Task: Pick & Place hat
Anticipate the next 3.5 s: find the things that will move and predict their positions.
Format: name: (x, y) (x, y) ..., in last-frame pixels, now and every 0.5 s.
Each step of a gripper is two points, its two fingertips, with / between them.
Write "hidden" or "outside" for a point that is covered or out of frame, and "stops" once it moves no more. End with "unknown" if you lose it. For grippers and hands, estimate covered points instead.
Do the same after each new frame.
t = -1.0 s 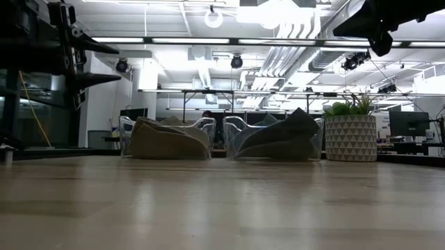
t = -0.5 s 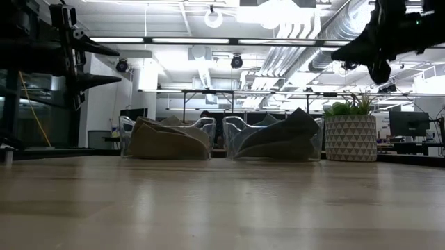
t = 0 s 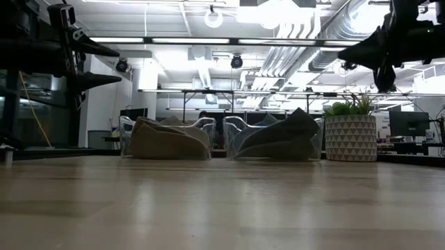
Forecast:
robot's right gripper: (337, 55)/(337, 55) (344, 56)/(344, 56) (348, 55)/(348, 55) (347, 62)/(347, 62) (346, 66)/(346, 66) stops

